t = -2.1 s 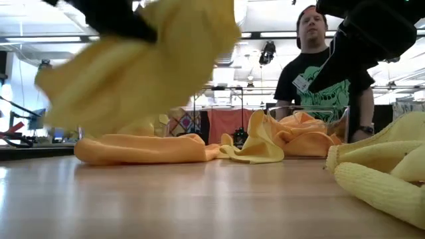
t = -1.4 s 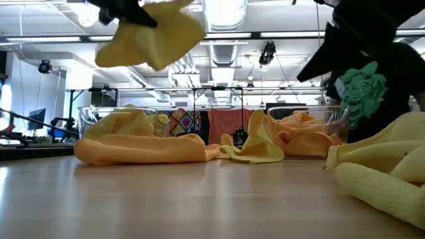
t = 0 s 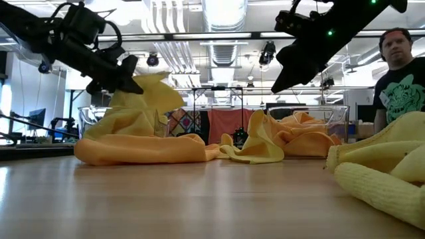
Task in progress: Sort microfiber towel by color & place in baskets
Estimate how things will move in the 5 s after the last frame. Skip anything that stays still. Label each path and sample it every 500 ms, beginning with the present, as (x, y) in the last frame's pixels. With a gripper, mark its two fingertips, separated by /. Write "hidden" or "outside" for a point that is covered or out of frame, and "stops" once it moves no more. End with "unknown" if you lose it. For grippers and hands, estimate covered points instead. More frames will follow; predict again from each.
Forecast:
yellow microfiber towel: (145, 97) (133, 108) (131, 110) (128, 120) (127, 121) (126, 119) (126, 119) (126, 120) (127, 123) stops
robot's left gripper: (140, 92)/(140, 91) (129, 103)/(129, 103) (126, 106)/(126, 106) (123, 121)/(124, 121) (125, 123)/(128, 123) (116, 104)/(124, 105) (147, 85)/(149, 83) (139, 109)/(139, 109) (135, 122)/(135, 122) (132, 127)/(132, 127) (132, 115)/(136, 115)
robot's right gripper: (274, 91)/(278, 88) (273, 90)/(277, 87) (273, 90)/(277, 87) (275, 57)/(279, 57) (276, 58)/(280, 58) (275, 58)/(280, 58) (275, 59)/(279, 58) (276, 63)/(280, 62) (259, 33)/(262, 38) (262, 34)/(263, 37) (278, 28)/(282, 34)

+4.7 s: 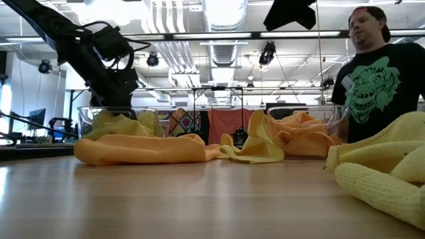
orange microfiber towel: hidden hidden hidden hidden hidden hidden (389, 129) (345, 86) (295, 81) (311, 73) (284, 46)
robot's left gripper: (135, 122)/(135, 122) (131, 102)/(136, 101) (146, 58)/(150, 51) (147, 37)/(147, 25) (150, 30)/(151, 20) (151, 22)/(152, 12) (158, 29)/(157, 16) (172, 23)/(169, 7) (178, 26)/(176, 10) stops
robot's right gripper: (266, 27)/(268, 30) (286, 31)/(291, 38) (333, 38)/(341, 48) (387, 99)/(394, 99) (379, 141)/(387, 137) (391, 158)/(393, 155) (396, 121)/(396, 121) outside outside outside outside

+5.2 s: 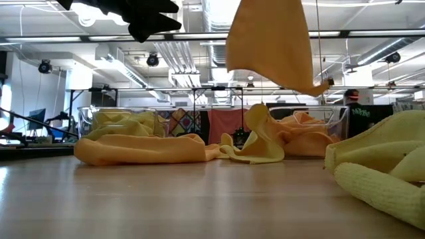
orange microfiber towel: (272, 39) (288, 70) (276, 80) (292, 77) (299, 100) (300, 110) (300, 113) stops
robot's left gripper: (179, 24)/(176, 10) (178, 11)/(175, 2) (167, 9)/outside (159, 15)/(157, 5) (161, 15)/(159, 5) (160, 18)/(160, 10) (160, 19)/(160, 11) (160, 19)/(159, 11) (159, 23)/(159, 16) (159, 24)/(159, 17) (160, 28)/(159, 21)
robot's right gripper: outside outside (277, 8)/(277, 8) (307, 5)/(307, 5) (304, 52)/(304, 52) (298, 75)/(298, 75) (292, 95)/(292, 95) (291, 105)/(291, 105) (287, 105)/(290, 105) (284, 96)/(294, 97) (295, 89)/(307, 90)

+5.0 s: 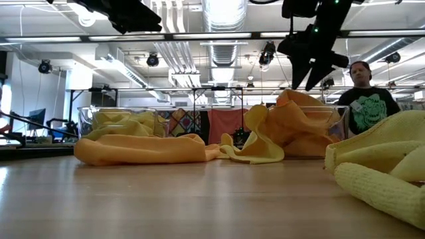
orange microfiber towel: (301, 116) (300, 118) (299, 122) (298, 125) (299, 124) stops
robot's left gripper: (160, 28)/(159, 21) (161, 30)/(161, 24) (161, 31)/(161, 24) (161, 31)/(161, 24) (161, 31)/(161, 24) (161, 32)/(160, 25) (164, 40)/(164, 34) (169, 45)/(164, 34) (170, 49)/(163, 37) (168, 53)/(161, 39) (175, 78)/(168, 69)
robot's right gripper: (295, 89)/(307, 90) (301, 101)/(304, 101) (292, 116)/(292, 116) (288, 130)/(288, 130) (291, 117)/(294, 116) (289, 104)/(297, 104) (290, 98)/(298, 98) (285, 70)/(293, 73) (287, 55)/(291, 57) (303, 50)/(304, 53) (318, 32)/(316, 35)

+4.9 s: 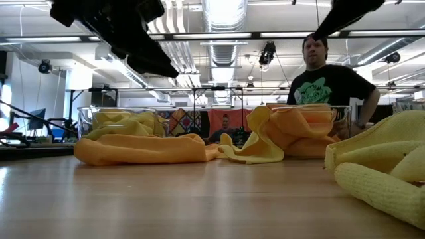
yellow microfiber towel: (255, 141) (255, 141) (255, 141) (255, 141) (255, 141) (255, 141) (255, 140) (254, 139) (253, 138) (257, 110) (262, 76)
robot's left gripper: (175, 73)/(168, 63) (177, 91)/(172, 86) (180, 118)/(179, 121) (183, 132)/(185, 138) (185, 130)/(188, 134) (177, 119)/(180, 123) (172, 79)/(170, 75) (162, 48)/(159, 37) (162, 46)/(160, 34) (165, 39)/(162, 24) (179, 15)/(177, 1)
robot's right gripper: (316, 37)/(314, 40) (312, 25)/(310, 30) (306, 40)/(305, 43) (305, 38)/(304, 42) (293, 50)/(294, 54) (263, 105)/(266, 104) (248, 149)/(253, 145) (242, 167)/(249, 163) (250, 169)/(250, 169) (260, 61)/(260, 61) outside

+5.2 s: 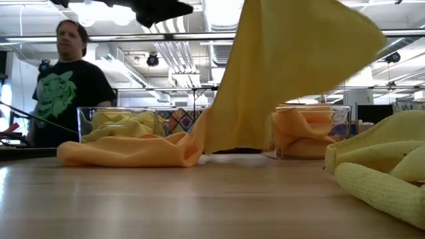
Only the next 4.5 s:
yellow microfiber towel: (278, 64) (261, 80) (245, 90) (230, 93) (215, 95) (196, 93) (187, 64) (186, 63) (190, 74) (190, 69)
orange microfiber towel: (141, 149) (148, 152) (153, 153) stops
robot's left gripper: (191, 8)/outside (224, 12)/(227, 2) (199, 35)/(198, 30) (172, 1)/outside (195, 25)/(192, 2) (202, 14)/(202, 13) outside outside outside outside
robot's right gripper: outside outside outside outside outside outside outside outside outside/(207, 3) outside

